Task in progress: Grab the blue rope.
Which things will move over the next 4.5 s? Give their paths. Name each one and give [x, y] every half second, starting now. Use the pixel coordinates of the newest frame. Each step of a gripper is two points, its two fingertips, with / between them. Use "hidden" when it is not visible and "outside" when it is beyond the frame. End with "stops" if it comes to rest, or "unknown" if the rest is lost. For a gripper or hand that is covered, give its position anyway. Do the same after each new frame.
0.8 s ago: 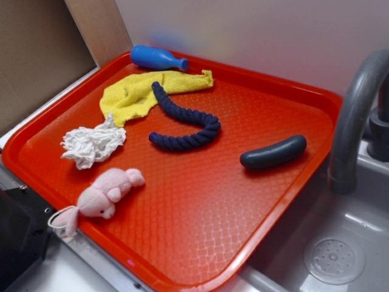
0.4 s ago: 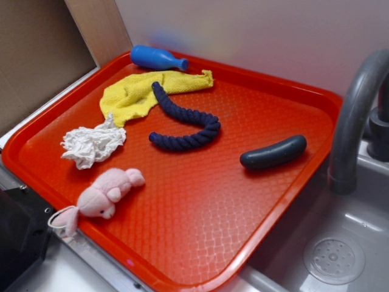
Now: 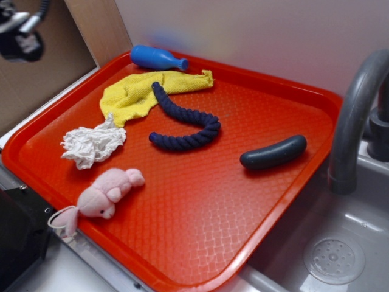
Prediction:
dark blue rope: [185, 123] [185, 123] [185, 123] [185, 123] [186, 124] [188, 124] [189, 124] [182, 129] [171, 137] [158, 135]
robot's right gripper: outside/[31, 49] [74, 75]/[121, 58] [118, 84]/[157, 61] [149, 105]/[186, 86] [161, 108]/[197, 91] [163, 110]/[192, 97] [166, 110]/[186, 101] [160, 109]/[179, 105] [144, 95]/[162, 98] [134, 71]/[150, 76]

